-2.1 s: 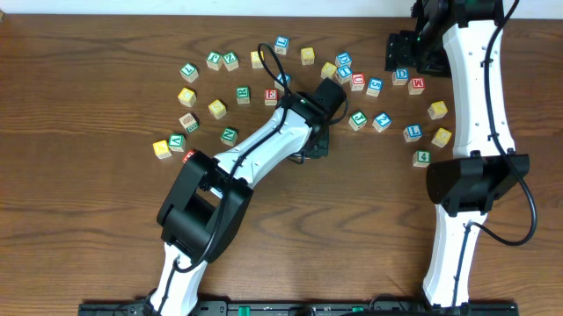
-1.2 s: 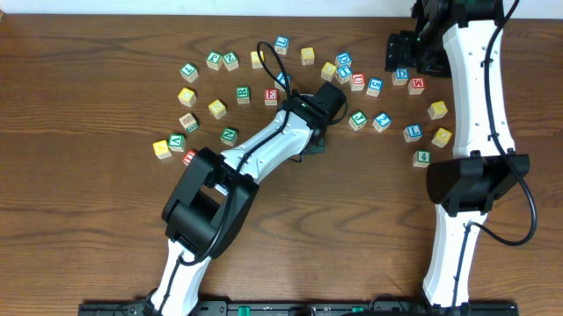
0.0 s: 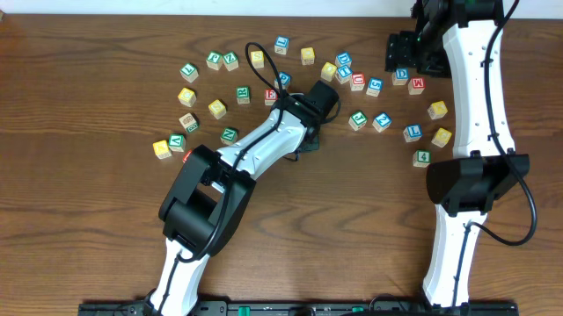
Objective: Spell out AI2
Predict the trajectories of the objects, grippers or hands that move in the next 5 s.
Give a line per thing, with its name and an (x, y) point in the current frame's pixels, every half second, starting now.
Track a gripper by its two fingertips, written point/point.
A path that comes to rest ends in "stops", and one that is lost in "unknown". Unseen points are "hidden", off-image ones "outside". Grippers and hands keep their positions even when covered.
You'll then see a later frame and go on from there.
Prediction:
robot's left gripper: (286, 140)/(298, 140) (286, 141)/(301, 141) (284, 139)/(303, 139) (284, 106)/(306, 106) (202, 84)/(227, 79) (151, 85)/(175, 76) (149, 88)/(173, 79) stops
robot's right gripper: (389, 69)/(429, 73) (389, 69)/(429, 74) (389, 69)/(429, 74) (389, 69)/(429, 74) (386, 67)/(426, 72) (359, 52)/(399, 55) (359, 46)/(395, 50) (372, 71)/(402, 78) (385, 91)/(407, 100) (379, 110)/(398, 119) (376, 119)/(394, 127)

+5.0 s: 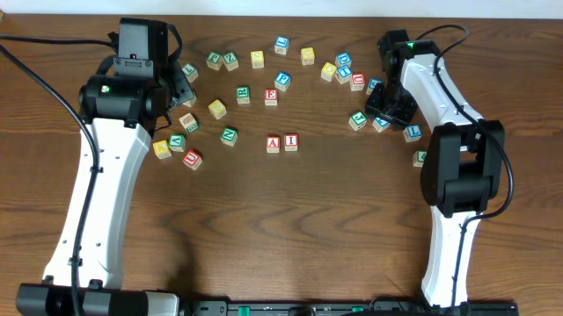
blue number 2 block: (382, 122) (382, 123) (382, 122) (381, 121) (381, 121) (381, 121) (383, 117) (374, 117) (349, 124) (324, 131) (313, 137)
robot's right gripper: (376, 119)/(393, 126) (378, 116)/(390, 121) (378, 116)/(389, 117) (374, 116)/(392, 115) (372, 115)/(396, 115) (376, 119)/(389, 121) (378, 119)/(388, 119) (382, 102)/(390, 103) (334, 117)/(342, 116) (316, 132)/(324, 131) (308, 139)/(316, 138)

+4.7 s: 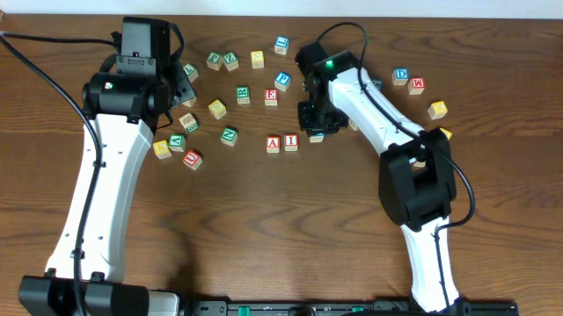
robot's left gripper: (154, 90)/(177, 81) (154, 90)/(177, 81) (154, 90)/(177, 81) (154, 90)/(177, 82) (154, 91)/(177, 83) (187, 110)/(189, 109) (226, 125)/(227, 125) (238, 134)/(240, 134) (249, 141)/(250, 141) (255, 140)/(256, 140) (260, 142)/(262, 142)
robot's right gripper: (312, 134)/(320, 133) (304, 139)/(312, 139) (305, 142)/(313, 141) (303, 142)/(316, 141) (301, 133)/(316, 132) (344, 121)/(344, 121) (331, 138)/(331, 138) (329, 143)/(329, 143) (328, 143)/(329, 143) (323, 144)/(323, 144) (321, 144)/(321, 144)

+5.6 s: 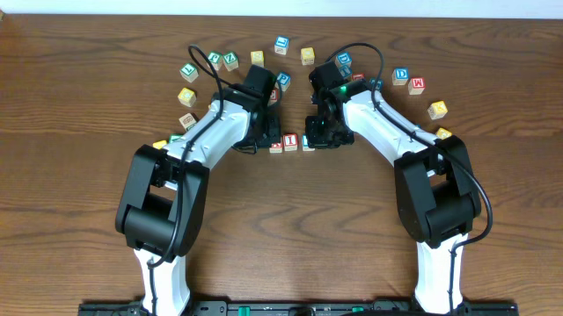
robot's left gripper: (266, 140)/(268, 140) (268, 140)/(269, 140) (268, 140)/(269, 140) (267, 140)/(269, 140) (247, 122)/(249, 122) (235, 117)/(236, 117) (229, 116)/(231, 116) (213, 114)/(214, 114) stops
robot's right gripper: (318, 145)/(319, 145) (313, 143)/(314, 143) (311, 144)/(313, 144) (314, 148)/(318, 148) (313, 130)/(316, 130) (293, 114)/(293, 114) (287, 123)/(287, 123) (287, 124)/(287, 124) (285, 131)/(285, 131) (286, 133)/(286, 133) (292, 118)/(292, 118)

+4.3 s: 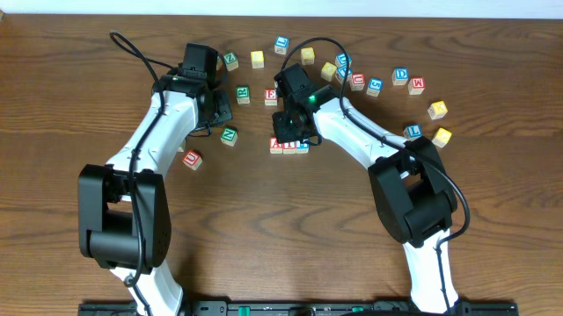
robot's left gripper: (212, 116)/(214, 115) (212, 116)/(214, 115) (197, 104)/(199, 104) (133, 91)/(154, 82) (115, 101)/(161, 82) stops
robot's right gripper: (286, 133)/(286, 133) (285, 127)/(285, 127) (309, 98)/(309, 98) (375, 72)/(379, 72) (390, 77)/(429, 78) (398, 86)/(452, 87) (400, 94)/(454, 96) (404, 76)/(459, 77) (441, 67)/(503, 70) (445, 139)/(504, 142) (427, 166)/(478, 169)

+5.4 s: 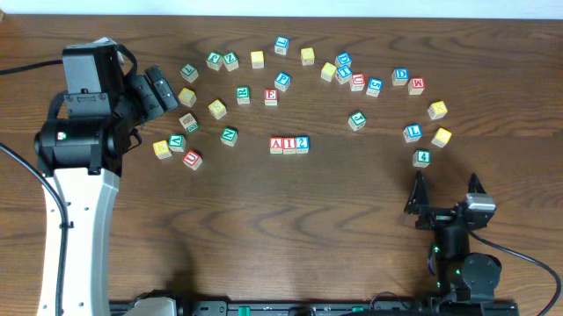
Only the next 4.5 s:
robot's left gripper: (114, 102)/(162, 82) (114, 102)/(162, 82) (114, 102)/(162, 82) (114, 102)/(162, 82) (97, 127)/(148, 109) (116, 177)/(167, 168) (123, 186)/(172, 177) stops
robot's right gripper: (419, 172)/(468, 174) (412, 177)/(458, 179) stops

